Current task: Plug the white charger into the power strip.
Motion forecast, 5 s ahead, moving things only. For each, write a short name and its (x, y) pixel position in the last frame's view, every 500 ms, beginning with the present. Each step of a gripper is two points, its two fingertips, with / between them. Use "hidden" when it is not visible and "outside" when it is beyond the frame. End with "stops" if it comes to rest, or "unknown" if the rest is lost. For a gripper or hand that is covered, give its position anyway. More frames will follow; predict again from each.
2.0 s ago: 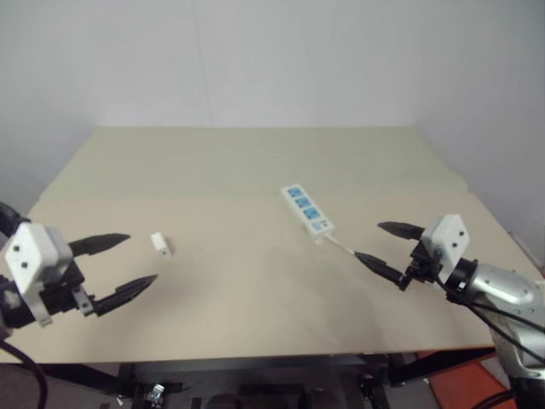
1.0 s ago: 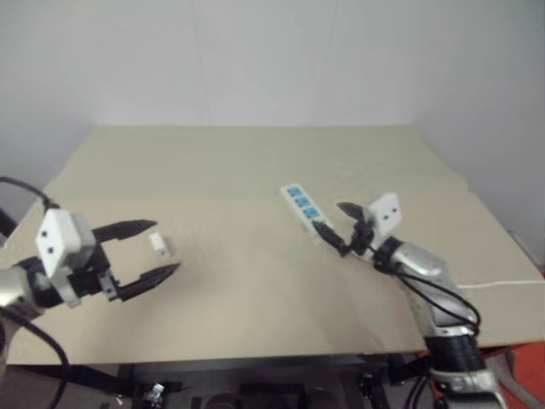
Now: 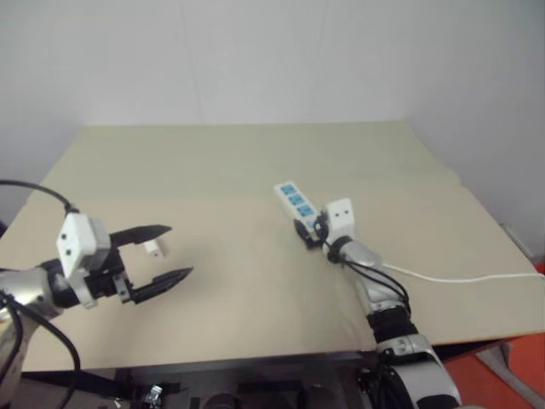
white power strip with blue sockets: (300, 210) (295, 211) (289, 213) (275, 232) (256, 284) (250, 282) stops
left gripper: (172, 228)/(193, 268) (169, 228)/(191, 269) (166, 228)/(188, 269) (156, 223)/(175, 264) (135, 208)/(143, 252) (110, 194)/(107, 239) (129, 210)/(100, 245) (154, 230)/(112, 255) (160, 239)/(119, 259) (166, 242)/(128, 260) (168, 240)/(133, 259)
right gripper: (319, 211)/(294, 219) (315, 216)/(290, 224) (311, 218)/(284, 227) (300, 231)/(277, 248) (281, 267)/(275, 302) (275, 265)/(269, 299) (272, 265)/(266, 300) (273, 265)/(267, 300) (274, 266)/(268, 301) stops

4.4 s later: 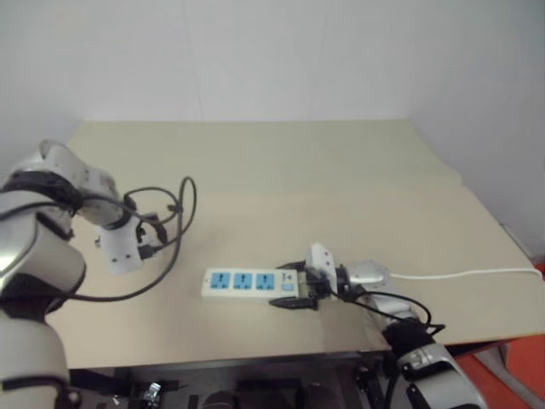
white charger: hidden hidden hidden hidden hidden (177, 239) (210, 219) (255, 215) (270, 243) (266, 269) (270, 275)
left gripper: (165, 242)/(127, 260) (167, 241)/(132, 260) (170, 239)/(137, 259) (172, 239)/(142, 258) (174, 240)/(155, 253) (186, 234)/(174, 246) (214, 209)/(211, 223) (255, 200)/(260, 215) (269, 228)/(274, 242) (268, 256)/(270, 272) (274, 262)/(274, 277)

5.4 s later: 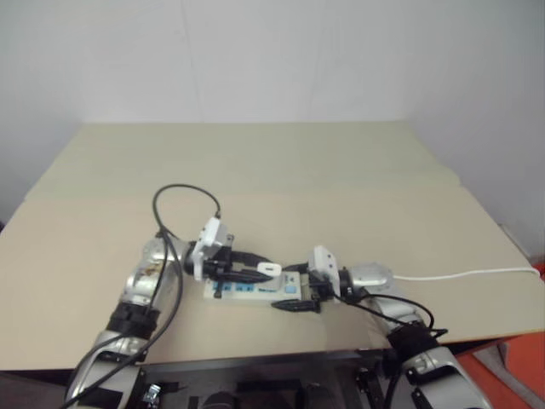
white charger: (269, 277) (268, 278) (267, 278) (266, 281) (266, 283) (264, 284) (264, 285) (261, 287) (258, 289) (262, 289) (263, 290)
left gripper: (273, 263)/(273, 278) (272, 264)/(272, 279) (271, 265)/(272, 280) (270, 268)/(270, 283) (269, 271)/(270, 285) (268, 272)/(269, 288) (267, 273)/(268, 289) (264, 275)/(265, 291) (261, 277)/(262, 293) (264, 278)/(265, 294) (263, 278)/(264, 301)

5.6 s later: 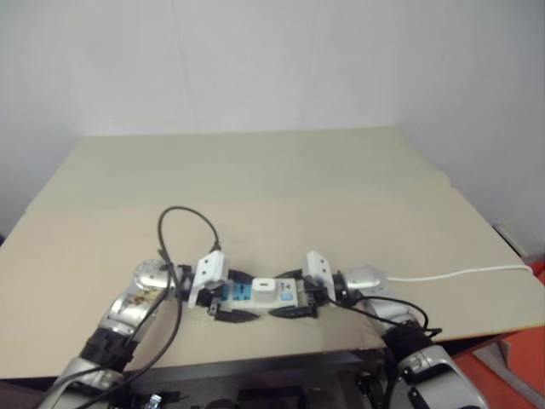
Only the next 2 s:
left gripper: (258, 279)/(260, 316) (241, 275)/(237, 316) (213, 267)/(208, 308) (184, 262)/(182, 303) (170, 259)/(169, 302)
right gripper: (274, 277)/(268, 312) (274, 276)/(268, 312) (283, 269)/(281, 304) (321, 260)/(319, 297) (342, 260)/(341, 297)

